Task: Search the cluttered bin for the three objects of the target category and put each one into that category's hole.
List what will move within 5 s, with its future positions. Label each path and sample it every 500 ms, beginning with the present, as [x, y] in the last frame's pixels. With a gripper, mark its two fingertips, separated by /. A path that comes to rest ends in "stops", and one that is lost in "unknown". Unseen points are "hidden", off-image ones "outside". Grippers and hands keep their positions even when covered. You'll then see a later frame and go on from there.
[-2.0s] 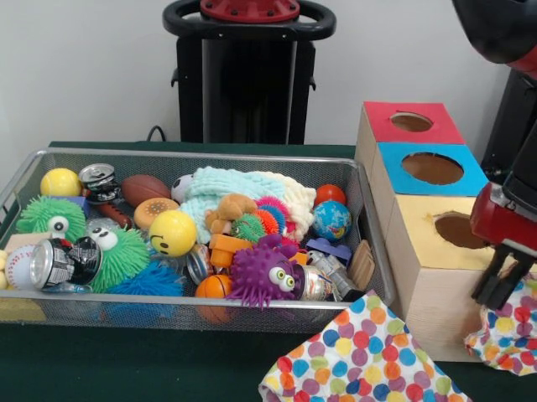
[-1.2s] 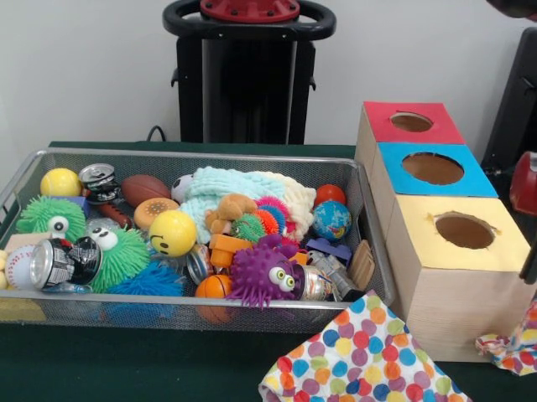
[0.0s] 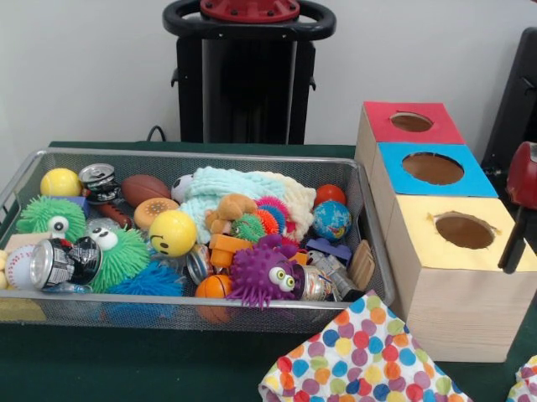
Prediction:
gripper: outside/[504, 269] [528, 279]/[488, 265] [535, 314]/[497, 300] [524, 346]/[489, 334] [530, 348]/[495, 337] outside/[512, 323] outside/[524, 314] outside outside stops

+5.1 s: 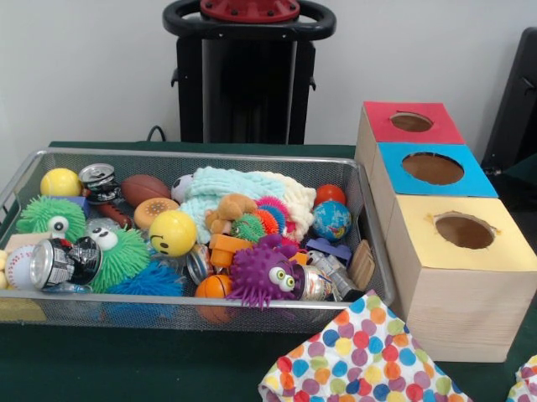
gripper: outside outside outside outside outside/[532, 309] outside/[514, 314] outside/[503, 314] outside/[504, 321] outside/[495, 331] [526, 344]/[483, 334] [533, 345]/[488, 337]

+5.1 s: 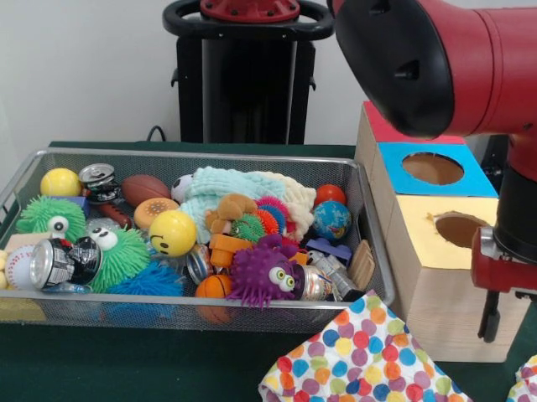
gripper: [529, 348]/[484, 340] [487, 348]/[444, 343] [445, 322]/[402, 316] [431, 265]/[390, 259] [424, 265]/[383, 258] [418, 274]/[380, 268] [416, 276]/[377, 270] [418, 293]/[380, 286] [418, 339]/[381, 332] [413, 346]/[378, 339] [420, 342]/[383, 335]

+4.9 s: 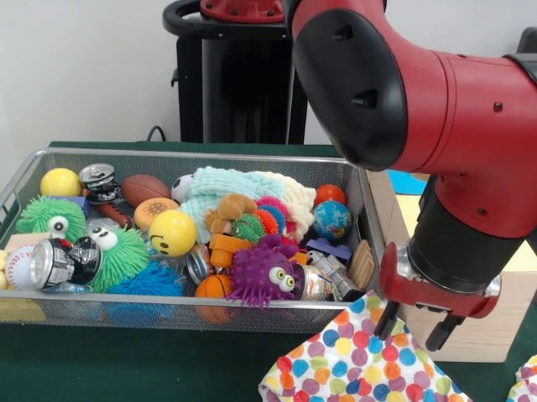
folded polka-dot cloth: [362, 358] [362, 358] [359, 363] [357, 368] stops
gripper: [418, 344]/[381, 337] [421, 345]/[384, 338] [407, 362]/[373, 356] [408, 378]/[374, 373] [410, 379]/[375, 373] [394, 375]/[394, 375] [387, 365]/[387, 365] [407, 339]/[407, 339] [430, 323]/[430, 323] [442, 324]/[415, 320] [450, 323]/[409, 317]

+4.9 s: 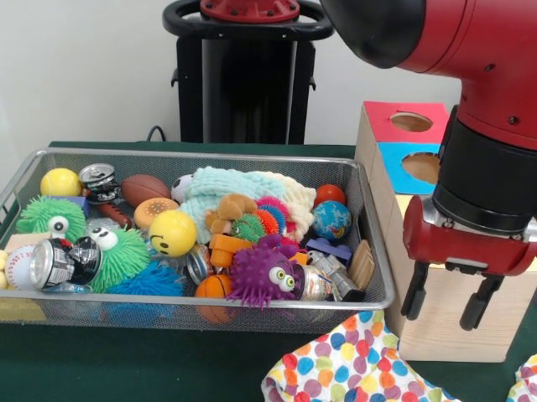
gripper: [450, 323]/[409, 317] [449, 318]/[408, 311] [440, 334]/[402, 328] [436, 342]/[400, 336] [434, 344]/[399, 338] [461, 330]/[422, 323] [520, 306]/[475, 300] outside/[511, 328] [496, 322]/[450, 319] [439, 282]/[398, 277] [429, 247]/[388, 243]

